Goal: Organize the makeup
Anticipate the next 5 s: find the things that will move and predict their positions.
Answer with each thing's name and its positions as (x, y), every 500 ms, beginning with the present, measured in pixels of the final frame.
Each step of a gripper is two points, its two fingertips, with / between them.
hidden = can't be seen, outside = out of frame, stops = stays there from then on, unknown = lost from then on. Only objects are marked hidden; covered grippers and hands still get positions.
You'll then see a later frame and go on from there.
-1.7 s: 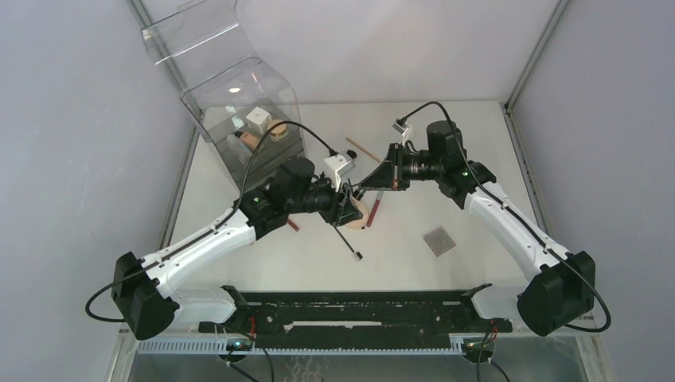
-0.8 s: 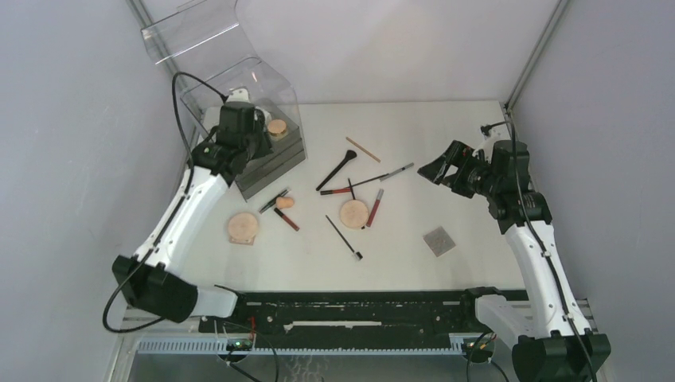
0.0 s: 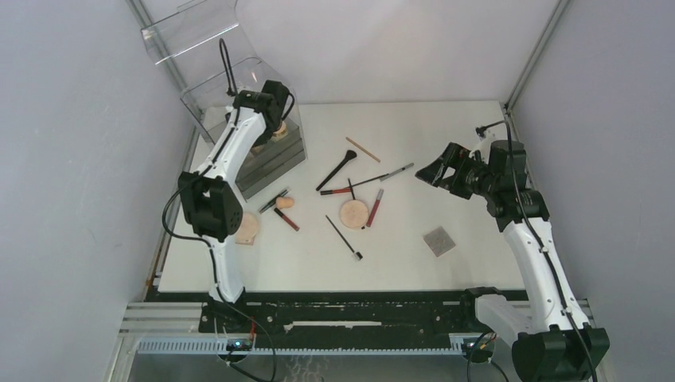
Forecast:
clear organizer lid: (198, 37) (198, 37) (198, 37) (198, 37) (198, 37) (198, 37) (198, 37) (202, 39) (219, 56) (244, 99) (246, 103)
robot's left gripper: (233, 150)/(244, 146) (220, 156)/(241, 147) (236, 137)/(260, 130) (241, 101)/(277, 102) (144, 55)/(188, 42) (118, 33)/(157, 16) (125, 16)/outside (138, 15)/outside (182, 61)/(203, 48) (222, 136)/(254, 128) (261, 167)/(289, 168)
robot's right gripper: (418, 174)/(438, 182) (416, 178)/(436, 186) (416, 180)/(435, 188) (415, 180)/(434, 189) (415, 181)/(434, 189) (412, 180)/(430, 188) (408, 181)/(426, 189) (401, 183)/(418, 191) stops

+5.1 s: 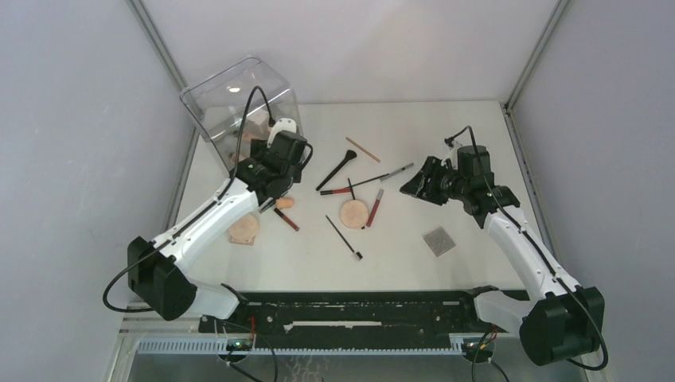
gray translucent organizer drawer: (264, 161) (264, 161) (264, 161) (263, 161) (262, 160) (260, 158) (259, 157) (263, 159) (271, 166) (275, 171) (276, 171)
robot's left gripper: (260, 167)/(287, 168) (219, 152)/(253, 146) (226, 182)/(258, 178) (219, 186)/(252, 181) (212, 190)/(245, 184) (210, 192)/(244, 187) (211, 194)/(245, 189) (211, 197)/(245, 191) (217, 194)/(251, 189) (225, 191)/(260, 187) (221, 191)/(256, 186)
robot's right gripper: (401, 189)/(411, 193) (318, 199)/(323, 200) (284, 178)/(289, 182) (267, 159)/(272, 163) (267, 162)/(270, 165) (265, 161)/(268, 163) (265, 157)/(267, 159) (270, 160)/(270, 160) (284, 174)/(284, 174) (291, 176)/(293, 180) (327, 180)/(336, 184)

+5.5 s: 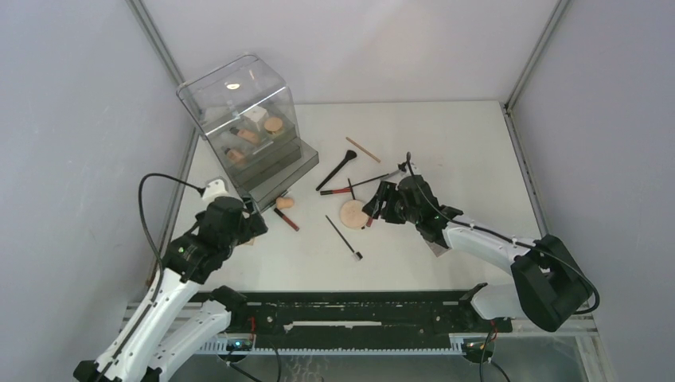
round peach powder puff: (353, 213) (353, 213) (353, 213) (352, 207) (310, 173) (286, 160) (284, 163) stops
robot's left gripper: (232, 230)/(261, 219) (250, 230)/(280, 225) (248, 229)/(279, 225) (240, 224)/(272, 218) (211, 206)/(243, 196) (207, 211)/(239, 201) (209, 211)/(241, 200) (214, 240)/(239, 223) (226, 245)/(236, 229) (234, 235)/(236, 231) (220, 218)/(220, 218)
robot's right gripper: (364, 208)/(380, 211) (355, 203)/(371, 205) (359, 212)/(367, 213) (359, 205)/(359, 205) (319, 168)/(319, 168) (290, 156)/(293, 157) (294, 167)/(307, 171) (325, 188)/(339, 190) (372, 183)/(387, 185) (397, 189)/(412, 193) (398, 193)/(413, 196)

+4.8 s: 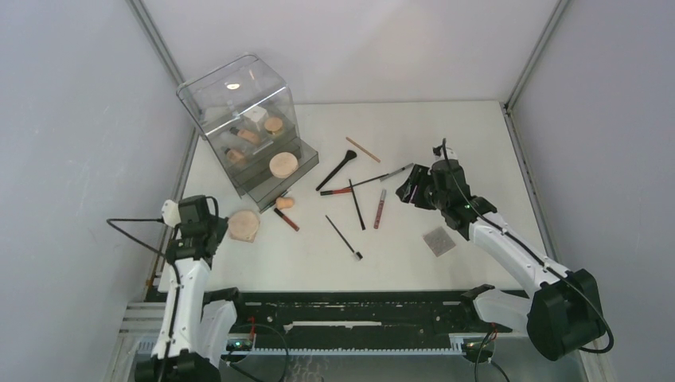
round peach powder puff: (244, 224) (245, 224) (244, 221) (250, 203) (256, 185) hidden hidden hidden (270, 177) stops
robot's left gripper: (221, 225)/(221, 225) (227, 234)/(236, 220) (237, 234)/(238, 231) (220, 213)/(220, 213) (247, 193)/(247, 193) (249, 189)/(262, 174) (274, 194)/(295, 189) (278, 205)/(302, 205) (277, 202)/(297, 200) (276, 203)/(295, 200) (286, 199)/(286, 199)
robot's right gripper: (398, 191)/(413, 195) (396, 197)/(411, 201) (397, 203)/(412, 207) (398, 202)/(413, 206) (399, 199)/(413, 203) (402, 202)/(416, 206) stops

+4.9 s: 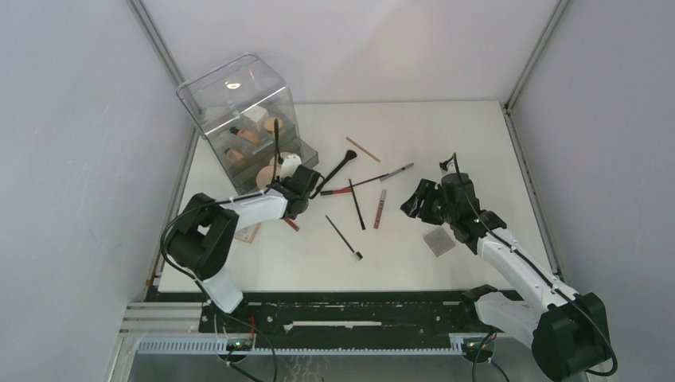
robot's left gripper: (284, 200)/(287, 199) (295, 195)/(295, 195) (284, 202)/(301, 200) (276, 209)/(290, 208) (284, 206)/(285, 205) (297, 179)/(297, 179) (251, 174)/(276, 168) (224, 207)/(247, 192) (223, 245)/(241, 221) (233, 240)/(248, 216) (236, 237)/(247, 218)

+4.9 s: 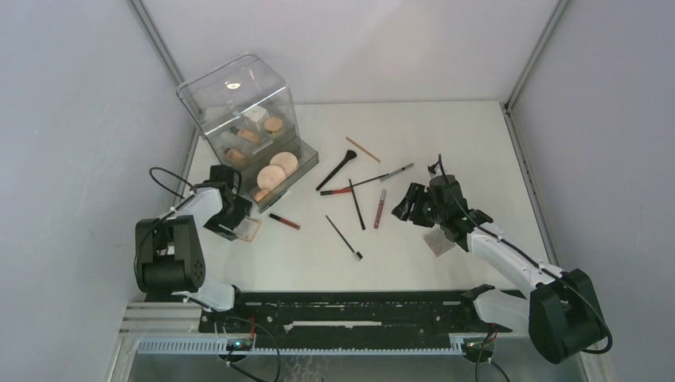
square pink compact: (246, 229) (247, 236) (246, 242) (238, 234) (245, 202) hidden hidden hidden hidden hidden hidden
robot's left gripper: (235, 237)/(247, 217) (236, 245)/(246, 225) (234, 255)/(247, 233) (232, 251)/(244, 232) (225, 201)/(239, 181) (244, 172)/(264, 155) (251, 164)/(275, 151) (283, 169)/(308, 168) (271, 178)/(299, 175) (269, 175)/(297, 171) (263, 176)/(292, 172)
robot's right gripper: (393, 211)/(407, 215) (393, 212)/(407, 215) (393, 212)/(407, 215) (393, 211)/(407, 214) (392, 210)/(406, 214) (398, 209)/(412, 213) (397, 212)/(411, 216) (399, 214)/(414, 219) (437, 227)/(461, 244) (432, 234)/(455, 253) (425, 226)/(446, 243)

